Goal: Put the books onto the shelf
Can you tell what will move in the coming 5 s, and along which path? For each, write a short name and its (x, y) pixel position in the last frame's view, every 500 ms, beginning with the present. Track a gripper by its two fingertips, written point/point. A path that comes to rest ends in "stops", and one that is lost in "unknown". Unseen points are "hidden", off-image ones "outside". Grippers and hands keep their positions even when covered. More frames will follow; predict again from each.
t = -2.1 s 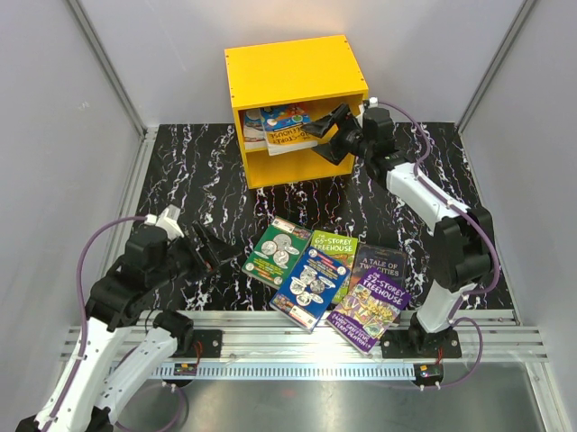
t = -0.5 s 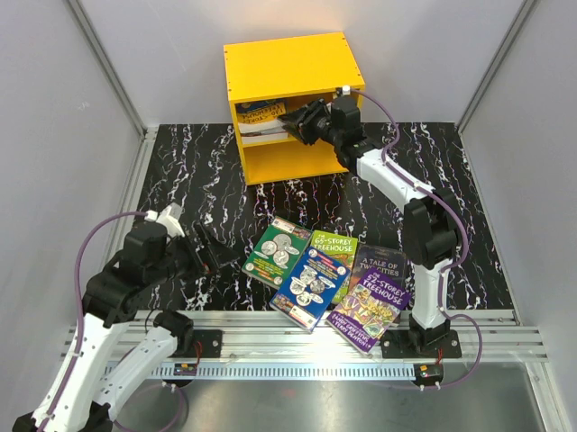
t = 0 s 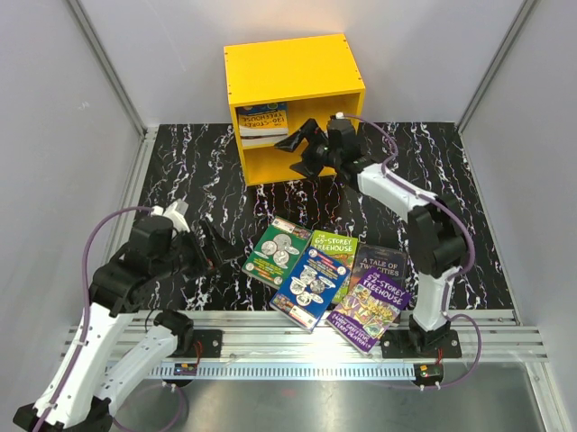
blue book: (310, 288) (310, 288) (312, 289) (323, 295) (325, 292) (305, 237) (301, 215) (299, 199) (298, 199) (293, 205) (281, 182)
purple 52-Storey Treehouse book: (369, 310) (369, 310) (371, 310) (380, 314) (389, 315) stops
dark A Tale of Two Cities book: (377, 280) (377, 280) (378, 280) (382, 279) (388, 277) stops
robot's left gripper: (217, 264)/(240, 252) (245, 274)/(270, 267) (289, 285)/(314, 284) (306, 295)/(327, 292) (320, 300)/(323, 299) (299, 238)/(302, 236) (301, 210)/(303, 207) (291, 202)/(293, 199) (292, 201)/(294, 198) (273, 231)/(287, 217) (250, 254)/(267, 243)
robot's right gripper: (277, 147)/(292, 166) (312, 210)/(333, 224) (330, 279)/(352, 295) (326, 281)/(348, 297) (330, 283)/(353, 298) (327, 254)/(346, 270) (314, 227)/(331, 245) (315, 217)/(334, 233) (317, 219)/(323, 223) (310, 217)/(313, 220) (296, 190)/(299, 194)

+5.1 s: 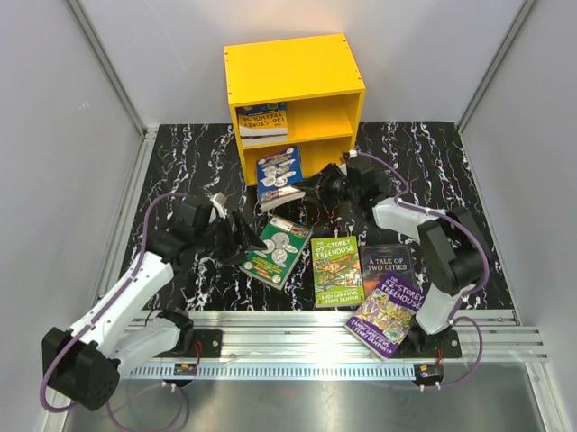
blue book: (279, 178) (269, 167) stops
dark green 104-Storey Treehouse book: (277, 252) (277, 252) (277, 252) (277, 252) (277, 252) (277, 252) (279, 254) (283, 257) (284, 242) stops
robot's left gripper: (248, 257)/(265, 246) (238, 274)/(256, 264) (236, 283)/(255, 273) (240, 281)/(259, 271) (235, 263)/(256, 255) (245, 251)/(266, 245) (260, 249)/(276, 243) (265, 259)/(277, 253) (261, 241)/(274, 234) (266, 249)/(270, 247) (276, 243)/(279, 242)
robot's right gripper: (294, 187)/(296, 191) (281, 174)/(283, 178) (273, 159)/(281, 179) (284, 178)/(297, 197) (298, 203)/(318, 219) (290, 250)/(315, 263) (274, 258)/(298, 271) (290, 271)/(294, 273) (288, 253)/(293, 255) (297, 255)/(301, 257) (293, 245)/(315, 255)

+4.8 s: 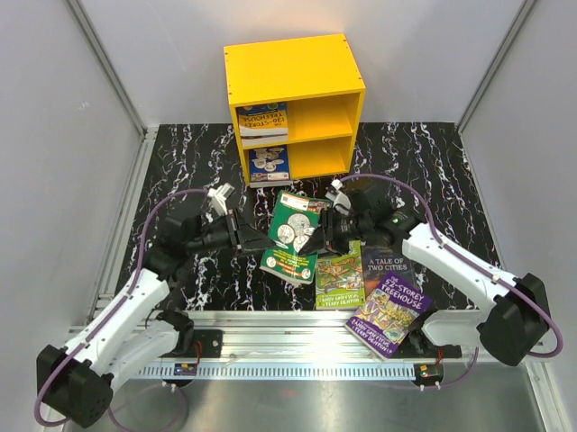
dark green 104-Storey Treehouse book: (296, 238) (265, 242) (282, 256) (288, 251) (294, 245) (300, 228) (299, 210) (300, 210) (297, 206) (297, 203) (303, 203)
robot's left gripper: (274, 245)/(276, 244) (253, 244)/(258, 243) (272, 252)/(278, 253) (287, 258)/(292, 260) (271, 244)/(306, 253) (254, 234)/(278, 230) (294, 225)/(301, 218) (291, 217)/(292, 216) (284, 214)/(287, 211) (290, 205)/(293, 202) (298, 206)/(301, 203)
robot's right gripper: (300, 254)/(304, 256) (305, 226)/(332, 234) (285, 220)/(312, 233) (287, 238)/(293, 241) (288, 236)/(295, 239) (313, 206)/(318, 209) (313, 184)/(315, 190) (318, 183)/(321, 205) (326, 221)/(333, 247) (325, 227)/(330, 244) (320, 225)/(324, 237)

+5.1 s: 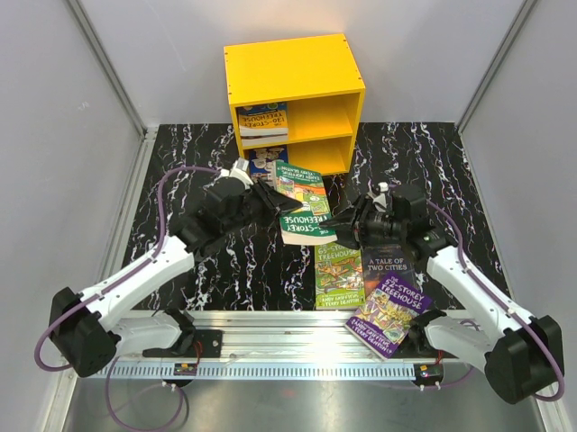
dark green 104-Storey Treehouse book: (304, 203) (300, 214) (292, 206) (284, 186) (276, 166) (268, 157) stops
robot's left gripper: (298, 206)/(300, 203) (288, 221)/(299, 212) (243, 245)/(266, 233) (218, 268)/(242, 256) (206, 287)/(229, 273) (201, 295)/(225, 280) (203, 292)/(227, 277) (207, 287)/(231, 272) (260, 283)/(284, 274) (310, 279)/(333, 273) (317, 283)/(336, 274)
robot's right gripper: (320, 225)/(323, 236) (318, 224)/(320, 231) (309, 201)/(312, 207) (298, 172)/(299, 178) (294, 170)/(295, 175) (278, 163)/(279, 169) (276, 168)/(284, 189) (301, 184)/(315, 205) (351, 244)/(372, 263) (350, 266)/(371, 286) (336, 266)/(356, 285)

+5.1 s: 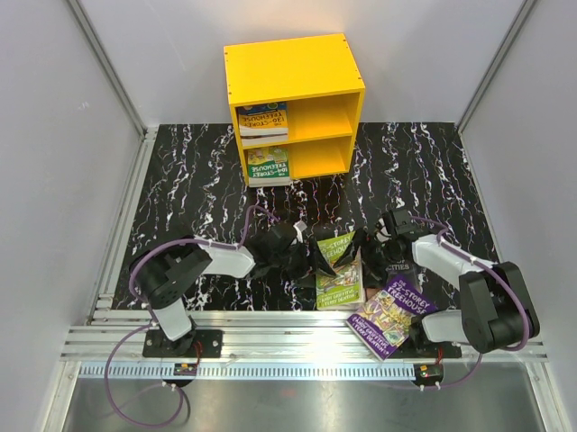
lime green 65-Storey Treehouse book: (340, 272) (346, 261) (345, 235) (340, 236) (339, 237) (331, 226) (322, 175) (291, 93) (257, 59) (246, 69) (244, 71)
robot's left gripper: (321, 283)/(335, 275) (330, 279)/(337, 274) (317, 259)/(326, 252) (322, 250)/(328, 243) (322, 244)/(324, 242) (310, 249)/(313, 248) (315, 188)/(318, 187) (268, 96)/(269, 93) (241, 67)/(242, 63) (230, 84)/(236, 64) (210, 111)/(224, 88)
robot's right gripper: (335, 267)/(355, 285) (346, 276)/(346, 276) (342, 238)/(342, 238) (333, 237)/(333, 238) (332, 234)/(337, 243) (344, 210)/(367, 225) (340, 245)/(362, 264) (335, 235)/(353, 255) (336, 244)/(354, 265) (332, 242)/(351, 264) (331, 242)/(350, 263)

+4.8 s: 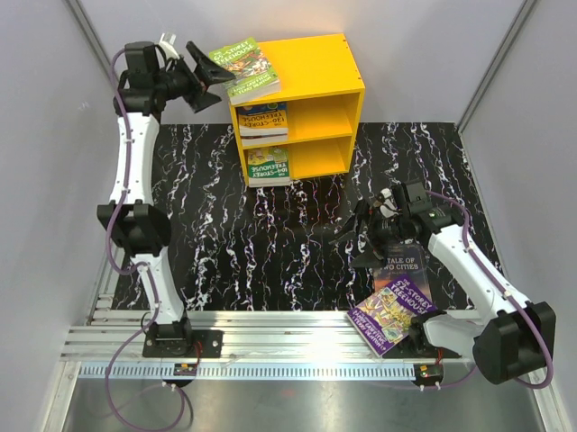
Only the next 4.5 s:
lime green 65-Storey Treehouse book: (245, 71) (242, 71) (244, 71) (246, 71) (249, 70) (253, 69) (259, 68) stops
dark A Tale of Two Cities book: (401, 276) (401, 276) (401, 276) (401, 276) (401, 276) (401, 276) (401, 276) (401, 276) (401, 276) (386, 277)
robot's left gripper: (219, 97)/(231, 76) (198, 109)/(210, 85) (201, 75)/(202, 71) (213, 71)/(214, 68) (224, 59)/(225, 56) (228, 54)/(228, 50) (217, 59)/(215, 56) (202, 84)/(202, 83) (285, 211)/(286, 210) (295, 255)/(295, 255)
robot's right gripper: (331, 242)/(350, 263) (332, 245)/(351, 265) (334, 247)/(354, 266) (335, 242)/(356, 261) (337, 236)/(358, 256) (336, 235)/(357, 254) (342, 231)/(363, 250) (399, 230)/(422, 253) (414, 242)/(433, 266) (384, 241)/(403, 264)

